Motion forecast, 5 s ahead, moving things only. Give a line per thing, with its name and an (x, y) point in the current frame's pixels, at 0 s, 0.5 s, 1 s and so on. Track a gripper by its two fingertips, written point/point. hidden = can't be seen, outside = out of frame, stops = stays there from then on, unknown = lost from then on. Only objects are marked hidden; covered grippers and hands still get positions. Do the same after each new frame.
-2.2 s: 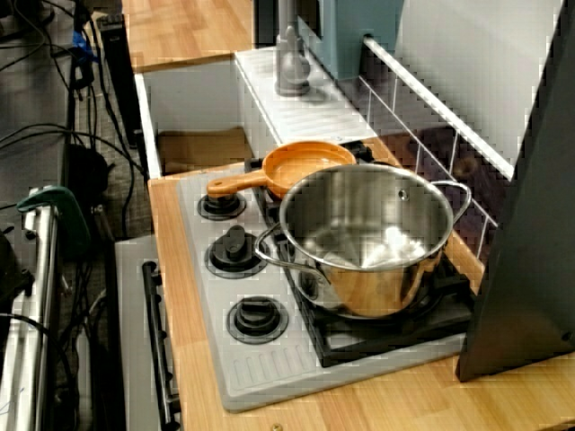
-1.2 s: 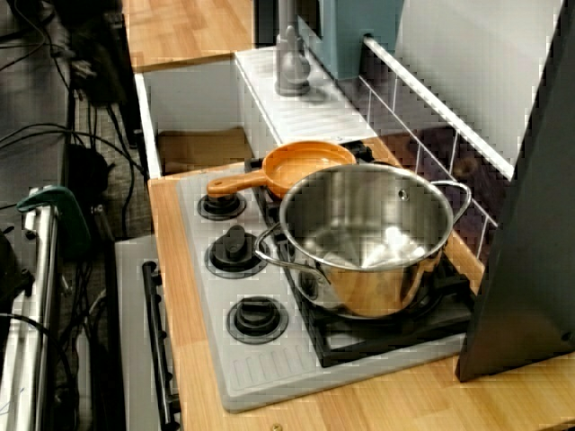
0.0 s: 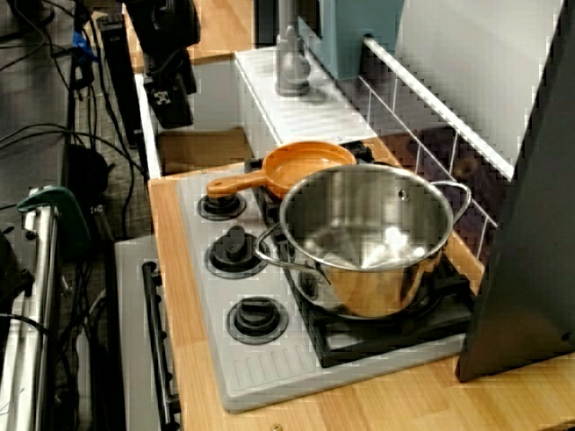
orange toy frying pan: (296, 172) (296, 172) (296, 172) (296, 172) (296, 172) (294, 175) (273, 148) (248, 112) (230, 86) (223, 73) (222, 70)
black robot gripper: (177, 125)/(183, 93) (200, 149)/(204, 116) (224, 172)/(226, 139) (236, 190)/(237, 157) (237, 206)/(237, 175) (231, 211)/(231, 191) (209, 180)/(208, 163) (182, 142)/(183, 125) (166, 117)/(167, 103) (164, 115)/(166, 104) (164, 119)/(168, 110)

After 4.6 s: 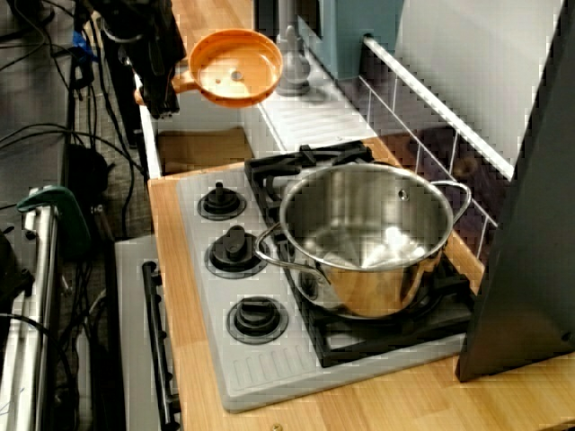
orange toy frying pan: (222, 71) (224, 74) (234, 96) (258, 106) (283, 126) (303, 151) (305, 158) (300, 162) (293, 166) stops
black robot gripper: (164, 114)/(166, 104) (165, 120)/(168, 111) (168, 128)/(169, 116) (190, 131)/(191, 115) (219, 151)/(219, 136) (239, 178)/(238, 163) (240, 187)/(239, 171) (236, 190)/(235, 175) (231, 194)/(231, 179) (223, 190)/(230, 160) (235, 156)/(236, 124)

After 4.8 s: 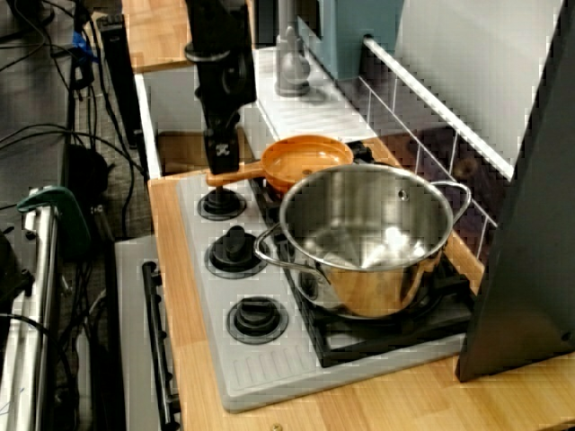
black robot gripper: (224, 171)/(228, 137) (251, 143)/(249, 111) (278, 147)/(274, 114) (304, 151)/(299, 118) (331, 154)/(324, 121) (346, 147)/(337, 115) (364, 139)/(347, 113) (381, 152)/(358, 126) (404, 165)/(377, 141) (415, 175)/(385, 150) (421, 182)/(390, 158)

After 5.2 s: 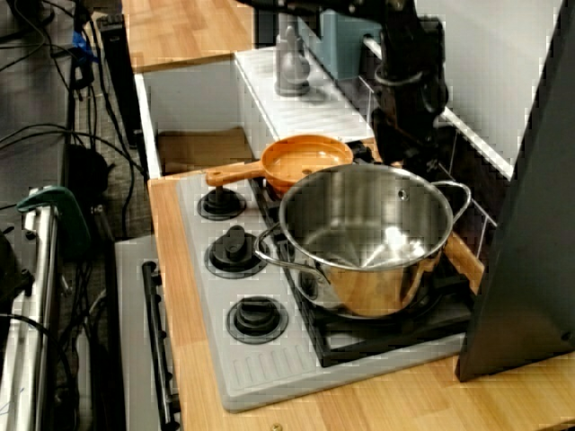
black robot gripper: (423, 185)/(392, 161) (426, 187)/(396, 165) (420, 185)/(398, 168) (415, 184)/(400, 172) (393, 163)/(381, 153) (365, 139)/(353, 130) (328, 132)/(312, 114) (291, 124)/(271, 98) (270, 122)/(252, 96) (263, 124)/(250, 101) (273, 131)/(261, 110)

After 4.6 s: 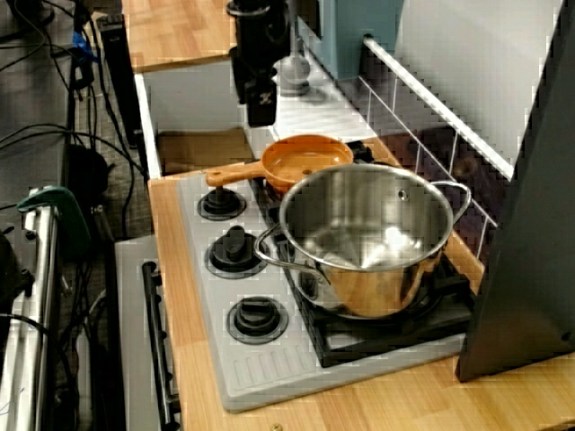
orange toy frying pan: (293, 166) (293, 166) (292, 166) (289, 165) (287, 164) (279, 145) (274, 120) (278, 110) (287, 115) (297, 140) (306, 170)
black robot gripper: (261, 125)/(250, 102) (276, 133)/(264, 112) (285, 139)/(274, 121) (287, 144)/(279, 129) (288, 149)/(283, 138) (283, 132)/(280, 123) (279, 108)/(276, 98) (286, 97)/(283, 87) (298, 101)/(294, 91) (311, 122)/(307, 111) (321, 148)/(318, 136)

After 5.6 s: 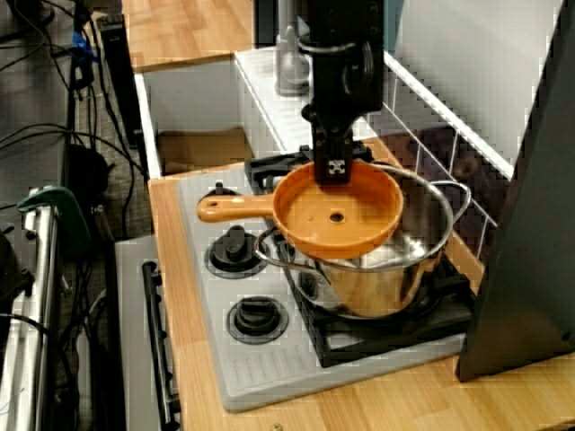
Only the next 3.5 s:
orange toy frying pan: (320, 209) (323, 216) (332, 215) (323, 216) (316, 218) stops
stainless steel pot: (365, 240) (360, 239) (360, 238) (359, 237) (357, 234) stops
black robot gripper: (333, 184)/(330, 171) (336, 196)/(333, 183) (343, 192)/(340, 180) (342, 194)/(336, 172) (344, 200)/(336, 165) (340, 194)/(333, 155) (334, 189)/(324, 150) (308, 177)/(300, 138)

